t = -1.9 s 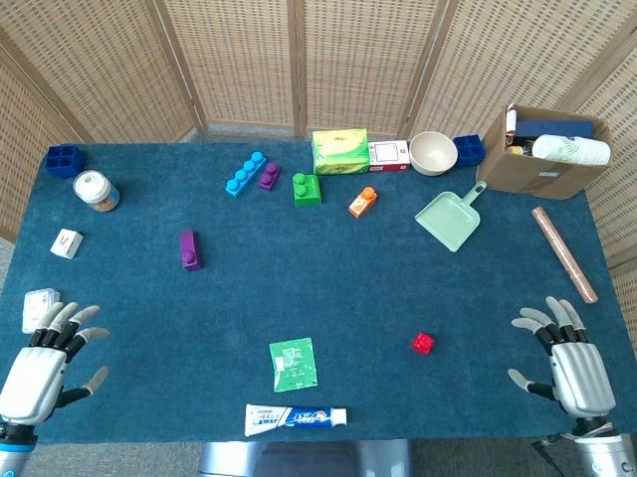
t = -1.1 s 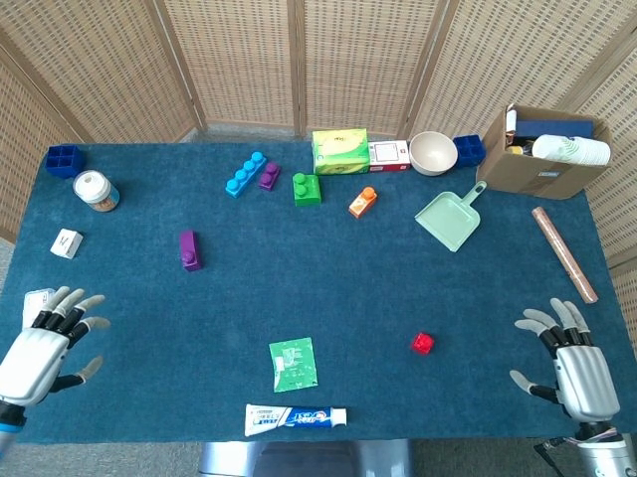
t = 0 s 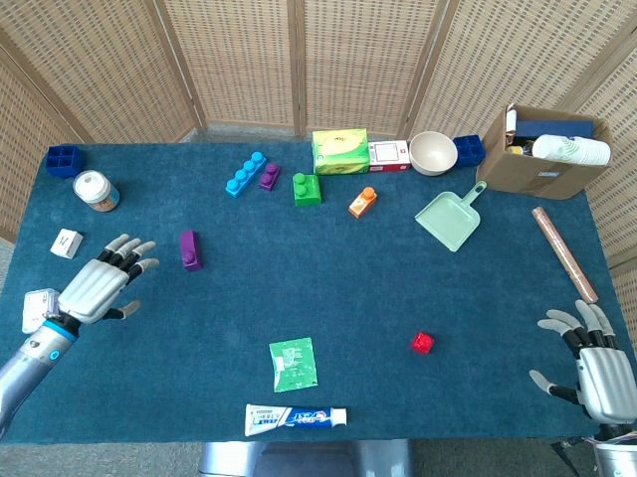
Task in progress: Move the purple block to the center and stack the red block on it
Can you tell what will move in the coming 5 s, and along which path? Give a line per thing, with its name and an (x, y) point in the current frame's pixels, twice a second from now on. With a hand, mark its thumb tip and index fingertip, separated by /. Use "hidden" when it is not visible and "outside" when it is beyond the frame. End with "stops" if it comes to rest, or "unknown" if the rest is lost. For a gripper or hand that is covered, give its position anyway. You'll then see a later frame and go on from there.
purple block: (190, 250) (190, 250) (190, 250) (190, 250) (193, 249) (194, 247) (197, 249) (220, 263) (265, 287) (300, 300) (331, 306)
left robot hand: (138, 303)/(158, 262) (155, 283)/(177, 242) (170, 270)/(192, 231) (184, 265)/(207, 227) (189, 262)/(205, 233) (191, 259)/(200, 239) (194, 261)/(202, 241) (217, 275)/(228, 255) (260, 298)/(276, 281) (294, 311)/(314, 297) (324, 316)/(346, 303)
right robot hand: (530, 372)/(538, 324) (546, 375)/(556, 326) (559, 376)/(573, 328) (574, 380)/(592, 332) (580, 382)/(599, 334) (584, 384)/(604, 337) (584, 384)/(604, 340) (579, 383)/(598, 339) (578, 383)/(597, 339) (576, 383)/(595, 340) (583, 387)/(604, 345)

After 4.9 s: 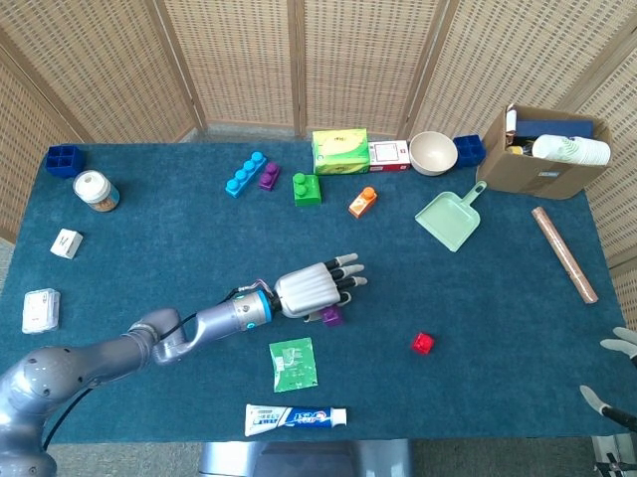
purple block: (327, 306) (345, 304) (354, 302) stops
left robot hand: (320, 316)/(342, 303) (338, 314)/(362, 300) (349, 309)/(380, 292) (321, 292)/(356, 265) (225, 296)/(252, 263) (137, 324)/(156, 288) (116, 339)/(133, 302) (121, 340)/(139, 305) (125, 340)/(142, 306) stops
right robot hand: (581, 387)/(601, 344) (592, 390)/(614, 348) (599, 390)/(622, 349) (579, 381)/(596, 337) (524, 366)/(525, 323) (473, 363)/(463, 322) (432, 365)/(427, 323) (407, 363)/(409, 317) (407, 361)/(406, 317) (415, 360)/(410, 319) (421, 357)/(414, 318)

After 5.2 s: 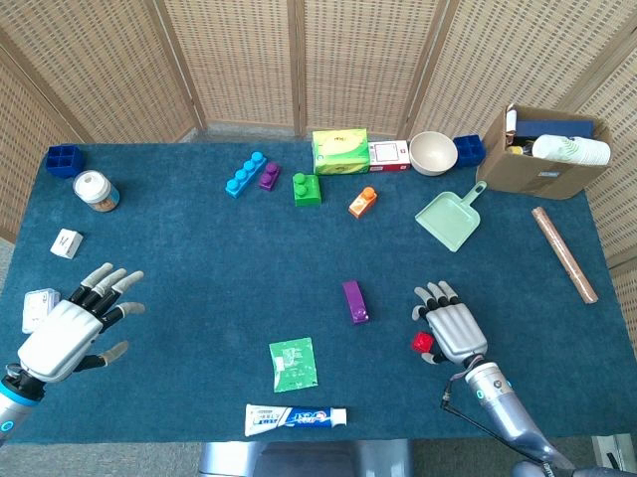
red block: (422, 343) (423, 342) (423, 342) (423, 342) (424, 341) (424, 340) (420, 337) (406, 330) (383, 323) (369, 316) (366, 310)
left robot hand: (127, 344)/(144, 309) (127, 345)/(144, 310) (126, 345)/(143, 310) (124, 344)/(140, 310) (122, 344)/(139, 310) (123, 343)/(138, 309) (121, 343)/(138, 310) (118, 343)/(134, 309) (110, 344)/(126, 309) (104, 345)/(118, 310) (100, 345)/(113, 310)
right robot hand: (422, 355)/(415, 318) (426, 354)/(416, 324) (419, 354)/(412, 330) (417, 352)/(412, 332) (421, 352)/(416, 331) (423, 350)/(418, 331) (419, 347)/(415, 328) (405, 341)/(402, 320) (383, 334)/(378, 313) (370, 327)/(363, 306) (370, 320)/(362, 301)

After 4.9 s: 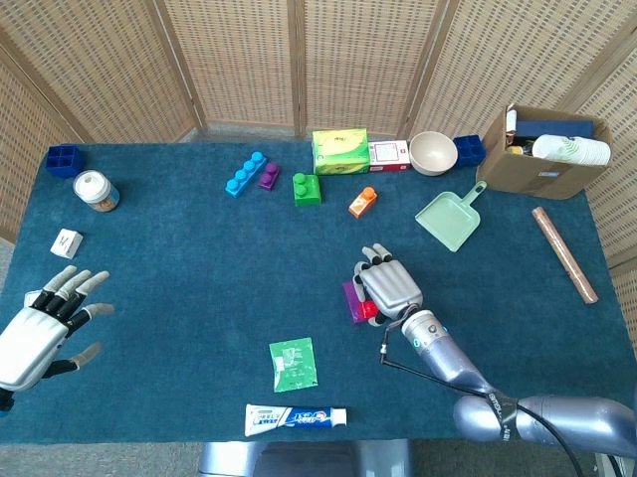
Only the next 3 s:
left robot hand: (101, 345)/(113, 310) (99, 346)/(111, 311) (97, 347)/(110, 312) (96, 346)/(108, 312) (96, 345)/(108, 311) (90, 347)/(101, 311) (76, 357)/(83, 319)
right robot hand: (370, 320)/(362, 300) (368, 322)/(359, 302) (365, 321)/(356, 301) (365, 320)/(355, 299) (370, 317)/(353, 287) (401, 300)/(387, 263) (459, 287)/(455, 252)

